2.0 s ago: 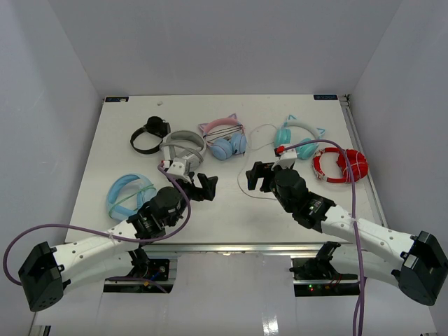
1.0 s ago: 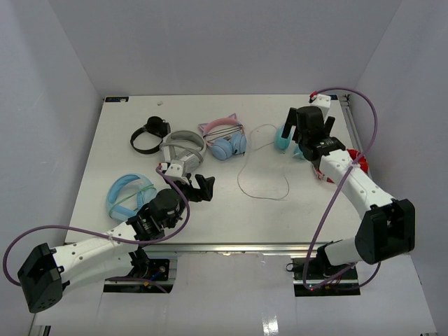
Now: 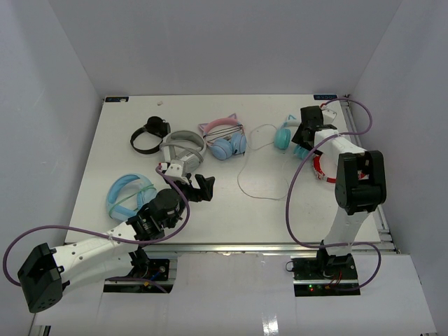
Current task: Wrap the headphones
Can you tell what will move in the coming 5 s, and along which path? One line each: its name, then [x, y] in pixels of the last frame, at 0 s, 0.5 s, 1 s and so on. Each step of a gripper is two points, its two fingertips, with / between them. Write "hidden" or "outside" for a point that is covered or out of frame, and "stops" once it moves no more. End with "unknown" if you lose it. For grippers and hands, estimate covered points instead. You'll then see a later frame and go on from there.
teal cat-ear headphones: [299, 138] [298, 137] [297, 135] [295, 132] [288, 135] [259, 147] [245, 168] [245, 171] [243, 173] [241, 175] [240, 177]
robot's left gripper: [191, 174]/[213, 177] [191, 173]/[213, 177] [191, 173]/[213, 177] [191, 173]/[212, 177] [194, 174]/[215, 177] [225, 130]/[250, 139] [227, 141]/[247, 153] [223, 150]/[239, 163] [221, 145]/[239, 159] [220, 149]/[236, 163] [222, 153]/[234, 164]
robot's right gripper: [301, 143]/[316, 150] [299, 145]/[313, 153] [301, 143]/[312, 147] [310, 133]/[322, 137] [305, 138]/[317, 141] [276, 149]/[289, 148] [266, 166]/[278, 162] [266, 167]/[278, 162] [265, 168]/[276, 163] stops

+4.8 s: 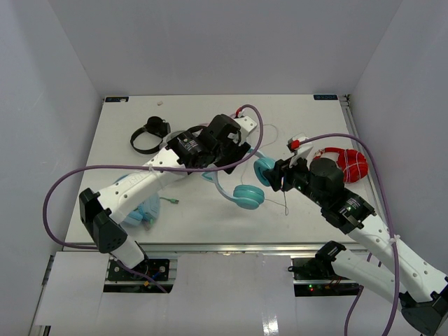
teal cat-ear headphones: [240, 177] [241, 178] [239, 179] [228, 168] [206, 147] [190, 153] [192, 160] [194, 168] [204, 186] [220, 217] [229, 228]
robot's left gripper: [219, 150]/[234, 163] [223, 156]/[234, 166] [223, 163]/[225, 164] [208, 156]/[211, 157] [175, 133]/[178, 135] [157, 137]/[160, 138] [159, 143]/[162, 143] [169, 150]/[172, 151] [198, 164]/[199, 166] [221, 202]/[222, 205] [223, 211]/[224, 213]
robot's right gripper: [264, 171]/[274, 165] [264, 171]/[274, 165] [264, 173]/[275, 167] [255, 176]/[272, 162] [254, 179]/[269, 160] [243, 189]/[251, 174] [241, 189]/[246, 176] [241, 191]/[241, 191] [236, 195]/[236, 195] [228, 172]/[228, 172] [232, 142]/[232, 142]

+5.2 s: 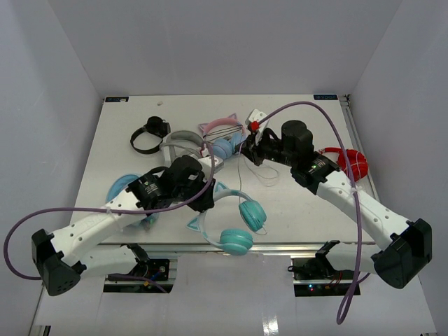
teal cat-ear headphones: [229, 220] [216, 205] [216, 187] [217, 174] [218, 166] [213, 156] [207, 147] [200, 146] [193, 155] [194, 165] [191, 160]
robot's left gripper: [211, 204]/[213, 205] [190, 192]/[193, 193] [190, 181]/[192, 181] [191, 172]/[194, 173] [189, 167]/[192, 167] [184, 159]/[186, 159] [175, 153]/[178, 152] [174, 154]/[177, 153] [164, 162]/[167, 161] [167, 167]/[170, 167] [164, 162]/[167, 162]
robot's right gripper: [236, 147]/[236, 147] [232, 169]/[232, 169] [226, 197]/[226, 197] [221, 198]/[221, 197] [220, 200]/[220, 200] [214, 207]/[214, 206] [213, 209]/[213, 209] [216, 213]/[217, 212] [221, 200]/[221, 200] [228, 186]/[228, 186] [220, 199]/[221, 198]

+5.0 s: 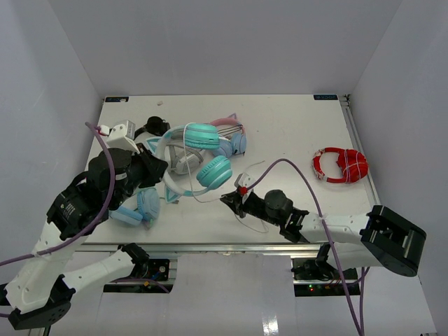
teal cat-ear headphones: [191, 160] [193, 155] [195, 153] [195, 154] [174, 154] [153, 142] [149, 131] [140, 128] [175, 172] [200, 194] [205, 192]
robot's left gripper: [164, 163]/[167, 162] [169, 156]/[172, 156] [171, 155]/[173, 155] [170, 157]/[173, 156] [145, 157]/[148, 157] [123, 148]/[126, 147] [118, 138]/[122, 137] [108, 137]/[112, 136] [159, 161]/[162, 162] [177, 183]/[179, 184] [183, 183]/[186, 184]
robot's right gripper: [220, 197]/[221, 196] [213, 214]/[215, 210] [210, 222]/[212, 216] [217, 216]/[217, 216] [233, 186]/[233, 186] [234, 186]/[234, 186] [234, 189]/[234, 189] [234, 191]/[234, 191] [236, 176]/[236, 176] [240, 123]/[240, 123] [236, 136]/[236, 136]

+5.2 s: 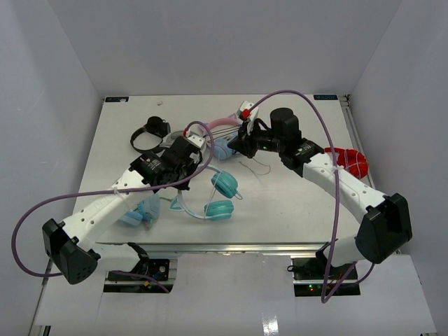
teal cat-ear headphones: [205, 191] [201, 180] [201, 167] [202, 154] [196, 148] [191, 151] [192, 157] [196, 163] [200, 172] [206, 183] [215, 182]
robot's left gripper: [181, 181]/[184, 182] [172, 173]/[175, 174] [173, 164]/[176, 164] [171, 155]/[174, 155] [164, 153]/[167, 152] [165, 157]/[168, 156] [164, 159]/[166, 158] [165, 161]/[167, 160] [177, 174]/[180, 175] [185, 174]/[187, 175] [191, 176]/[193, 177]
robot's right gripper: [228, 144]/[228, 144] [218, 156]/[218, 156] [206, 182]/[206, 182] [205, 198]/[205, 198] [219, 200]/[219, 200] [215, 198]/[215, 198] [210, 203]/[211, 202] [211, 206]/[211, 206] [233, 163]/[233, 163] [233, 127]/[233, 127] [231, 141]/[231, 141]

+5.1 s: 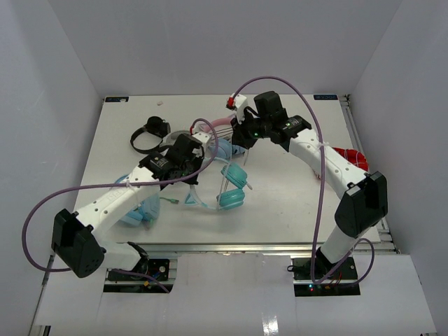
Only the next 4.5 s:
teal cat-ear headphones: [216, 182] [212, 180] [208, 176] [207, 172] [206, 169] [207, 163] stops
robot's left gripper: [193, 176]/[196, 177] [187, 175]/[189, 176] [181, 170]/[184, 171] [176, 173]/[178, 174] [176, 170]/[179, 169] [177, 166]/[179, 166] stops
robot's right gripper: [231, 141]/[231, 141] [230, 144]/[230, 144] [223, 164]/[223, 164] [214, 179]/[214, 179] [211, 184]/[211, 184] [213, 179]/[214, 179] [217, 182]/[217, 182] [217, 182]/[217, 182] [218, 181]/[219, 180] [220, 182]/[222, 181]

